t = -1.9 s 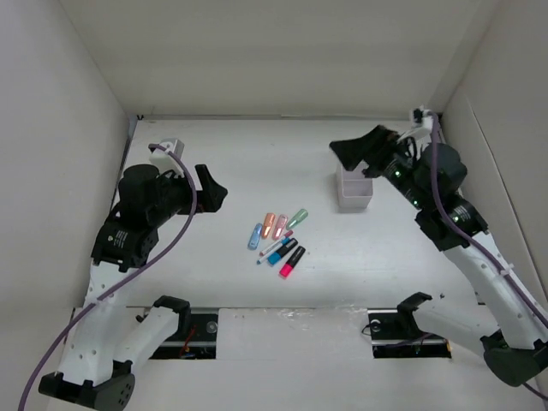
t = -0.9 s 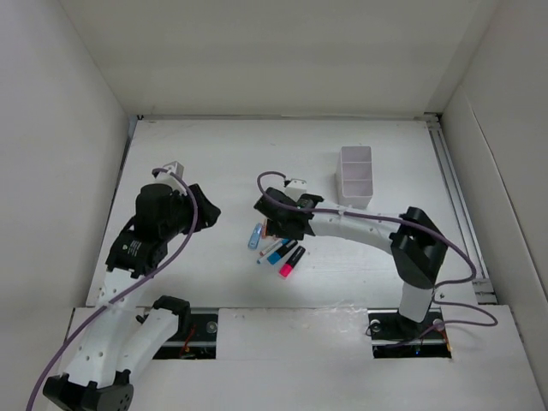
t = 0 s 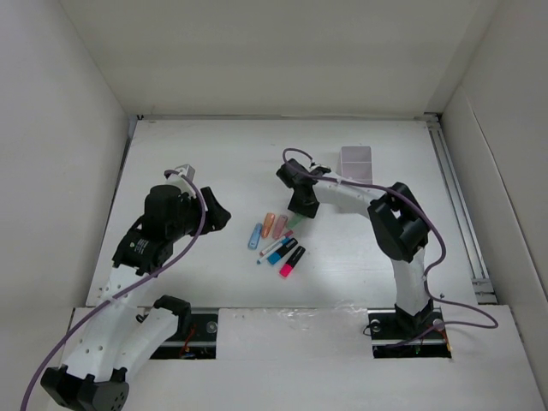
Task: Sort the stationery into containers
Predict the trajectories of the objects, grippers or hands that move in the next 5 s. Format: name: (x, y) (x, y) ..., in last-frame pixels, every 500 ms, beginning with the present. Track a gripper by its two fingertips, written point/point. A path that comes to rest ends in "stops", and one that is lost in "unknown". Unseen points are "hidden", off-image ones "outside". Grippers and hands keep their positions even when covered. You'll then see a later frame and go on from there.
green translucent correction tape: (297, 218) (300, 197) (373, 147) (367, 185) (358, 187) (355, 193) stops
pink translucent correction tape: (279, 227) (279, 227) (279, 227) (279, 227) (279, 227) (279, 227) (279, 227) (279, 227) (304, 194) (352, 182) (359, 186)
robot's right gripper: (298, 211)/(307, 215) (302, 187)/(309, 190) (386, 130)/(392, 136) (375, 176)/(381, 180) (364, 177)/(370, 181) (361, 172)/(371, 180) (284, 207)/(295, 210) (273, 228)/(283, 229) (287, 207)/(293, 208) (355, 176)/(359, 180) (358, 182)/(361, 187)

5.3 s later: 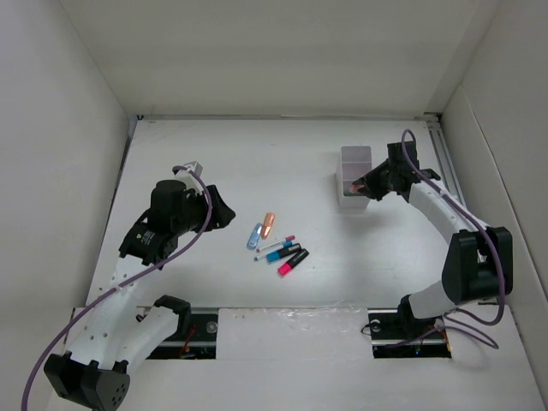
orange translucent correction tape: (268, 225) (268, 225) (268, 225) (271, 226) (294, 207) (338, 169) (355, 187) (354, 186) (354, 192) hidden (354, 193)
robot's left gripper: (217, 215)/(234, 213) (217, 215)/(234, 213) (215, 214)/(232, 212) (213, 212)/(230, 210) (213, 212)/(230, 210) (217, 212)/(234, 211) (219, 212)/(235, 211) (218, 212)/(234, 211) (217, 212)/(234, 210) (210, 210)/(227, 207) (199, 200)/(216, 197)
robot's right gripper: (355, 183)/(358, 188) (353, 179)/(360, 191) (289, 194)/(299, 199) (268, 219)/(283, 222) (276, 217)/(282, 219) (355, 156)/(359, 162) (360, 180)/(364, 186) (359, 176)/(365, 186) (344, 177)/(344, 177) (253, 226)/(270, 228) (254, 233)/(264, 234)

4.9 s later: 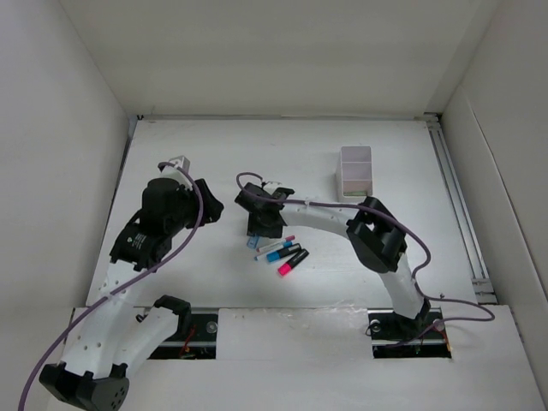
blue translucent correction tape: (255, 236) (248, 235) (248, 235) (247, 235) (247, 230) (297, 203) (349, 184) (334, 205) (323, 223) stops
robot's left gripper: (205, 207)/(221, 204) (197, 200)/(214, 196) (194, 194)/(212, 190) (194, 194)/(211, 190) (195, 194)/(212, 191) (214, 207)/(229, 205) (220, 208)/(235, 206) (220, 208)/(235, 206) (217, 207)/(233, 206) stops
robot's right gripper: (255, 234)/(270, 236) (247, 233)/(261, 235) (245, 230)/(257, 232) (239, 231)/(253, 233) (246, 230)/(251, 231) (314, 155)/(317, 159) (357, 176)/(360, 181) (364, 178)/(364, 179) (311, 209)/(328, 216) (309, 212)/(333, 210) (310, 220)/(333, 213)

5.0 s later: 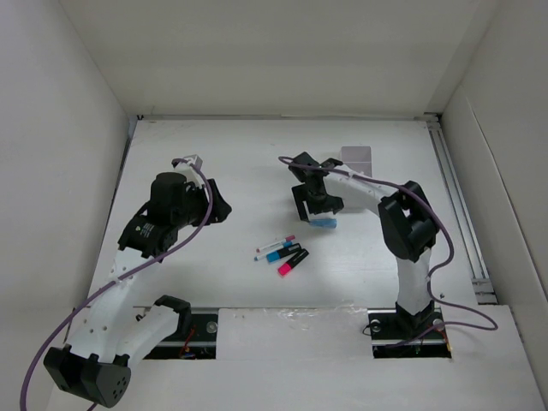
blue translucent correction tape: (323, 223) (324, 226) (325, 233) (322, 237) (329, 190) (354, 182) (361, 183) (357, 186) (356, 193) hidden (356, 193)
robot's right gripper: (310, 219)/(333, 213) (309, 221)/(327, 217) (309, 234)/(333, 235) (319, 238)/(326, 237) (327, 183)/(333, 187) (354, 176)/(357, 183) (363, 179)/(364, 186) (359, 179)/(360, 186) (360, 173)/(362, 190) (307, 216)/(313, 220) (279, 264)/(298, 268)

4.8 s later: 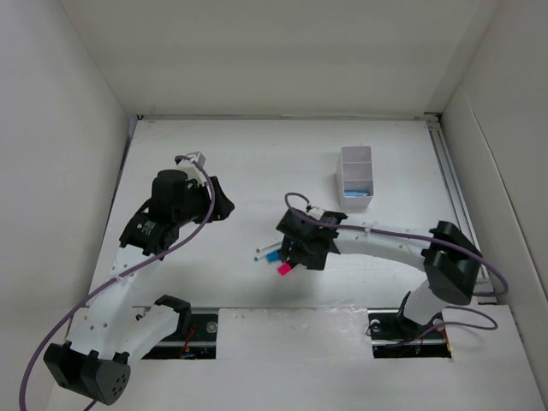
black highlighter with pink cap: (293, 262) (295, 262) (308, 253) (334, 195) (350, 153) (354, 151) (357, 154) (362, 158) hidden (364, 159) (364, 159)
robot's right gripper: (284, 259)/(307, 265) (286, 262)/(302, 266) (304, 270)/(312, 272) (331, 173)/(336, 179) (344, 155)/(345, 163) (348, 144)/(347, 151) (352, 151)/(351, 159) (356, 145)/(352, 166) (333, 154)/(334, 155) (277, 244)/(298, 249) (275, 250)/(291, 252)

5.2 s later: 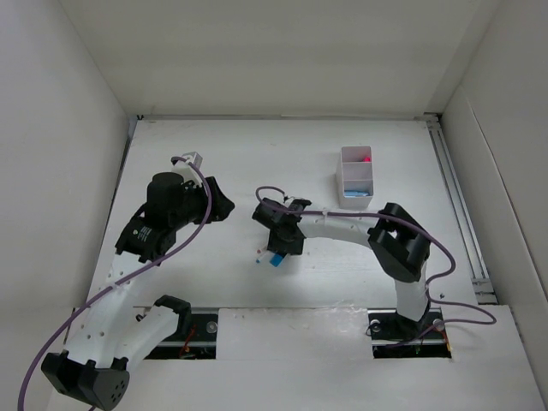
black highlighter with blue cap: (283, 252) (295, 242) (330, 178) (349, 151) (352, 155) (353, 158) (356, 158) hidden (357, 159) stops
robot's right gripper: (277, 250)/(291, 252) (294, 251)/(302, 252) (331, 155)/(335, 162) (345, 145)/(346, 153) (350, 152)/(350, 160) (352, 155)/(351, 162) (353, 146)/(350, 165) (318, 144)/(318, 144) (274, 231)/(282, 232) (275, 240)/(282, 240) (272, 240)/(278, 241)

